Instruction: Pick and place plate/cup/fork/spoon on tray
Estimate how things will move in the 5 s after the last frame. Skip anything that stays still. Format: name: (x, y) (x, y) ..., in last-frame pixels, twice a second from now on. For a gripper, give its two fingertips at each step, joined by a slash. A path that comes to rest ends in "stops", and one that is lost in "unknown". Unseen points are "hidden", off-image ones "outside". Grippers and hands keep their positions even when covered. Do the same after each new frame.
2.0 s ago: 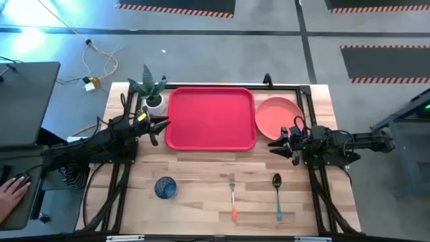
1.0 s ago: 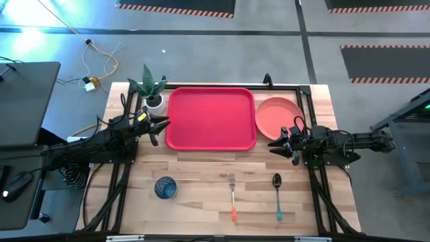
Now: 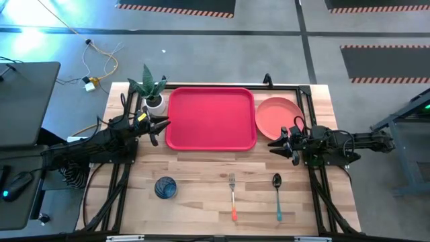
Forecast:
robot's right gripper: (270, 151)/(268, 146) (270, 151)/(268, 146) (270, 151)/(268, 146) (270, 151)/(268, 146) (270, 151)/(268, 146) (269, 148)/(268, 145) (270, 138)/(268, 136) (286, 130)/(282, 127) (282, 135)/(282, 133) (276, 147)/(280, 147) (275, 166)/(280, 165)

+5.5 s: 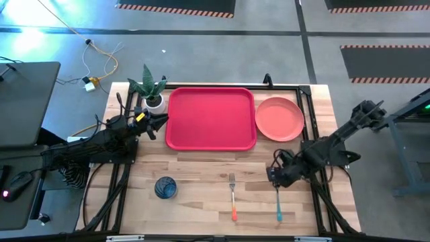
spoon with teal handle: (278, 196) (278, 196) (278, 196) (278, 196) (277, 195) (274, 195) (271, 194) (254, 177) (242, 153) (242, 127) (248, 114)
robot's right gripper: (277, 179)/(283, 179) (276, 188)/(283, 187) (275, 192)/(282, 191) (273, 194)/(280, 194) (275, 195)/(278, 194) (277, 195)/(277, 195) (267, 192)/(267, 192) (249, 175)/(249, 175) (238, 150)/(238, 150) (241, 119)/(241, 119) (248, 108)/(248, 108)

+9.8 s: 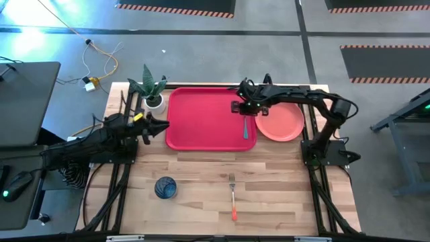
robot's left gripper: (169, 123)/(169, 125) (148, 105)/(146, 109) (155, 113)/(153, 118) (157, 125)/(156, 130) (166, 135)/(164, 140) (162, 153)/(162, 157) (162, 169)/(162, 174) (164, 174)/(164, 179) (165, 175)/(165, 180) stops
robot's right gripper: (240, 114)/(244, 115) (228, 117)/(232, 117) (219, 119)/(222, 118) (217, 119)/(220, 119) (217, 121)/(219, 120) (217, 123)/(220, 122) stops

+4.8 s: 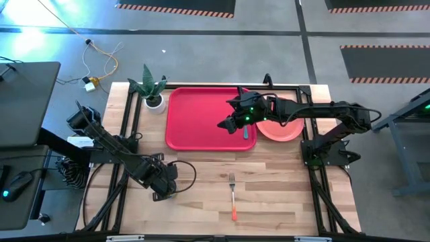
blue translucent cup: (165, 188) (173, 170) (180, 153) (179, 128) (180, 111) (186, 102) (187, 100) (187, 98) stops
robot's left gripper: (166, 178)/(166, 179) (170, 171)/(170, 171) (175, 144)/(175, 144) (173, 117)/(173, 117) (174, 104)/(174, 104) (182, 93)/(182, 93) (184, 96)/(184, 96) (179, 91)/(179, 91) (178, 90)/(178, 90) (186, 86)/(186, 86) (185, 86)/(185, 86)
robot's right gripper: (218, 126)/(219, 124) (217, 126)/(219, 125) (214, 124)/(215, 122) (210, 116)/(211, 115) (211, 108)/(213, 107) (212, 108)/(213, 107) (212, 109)/(213, 108) stops

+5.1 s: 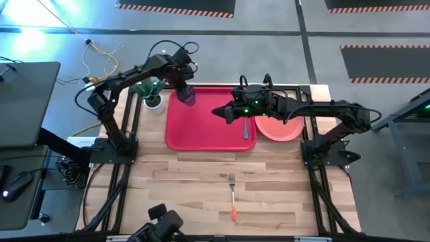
robot's left gripper: (184, 87)/(184, 87) (182, 91)/(182, 91) (181, 90)/(182, 91) (181, 89)/(182, 91) (179, 86)/(181, 90) (181, 87)/(183, 91) (188, 96)/(190, 100) (195, 113)/(196, 118) (197, 126)/(197, 131) (201, 130)/(201, 135) (204, 129)/(205, 133)
robot's right gripper: (212, 112)/(213, 110) (212, 112)/(214, 111) (212, 112)/(214, 111) (212, 112)/(214, 111) (212, 112)/(214, 111) (215, 119)/(217, 118) (233, 139)/(236, 138) (254, 147)/(258, 145) (263, 149)/(267, 147) (269, 146)/(273, 143) (272, 145)/(276, 140)

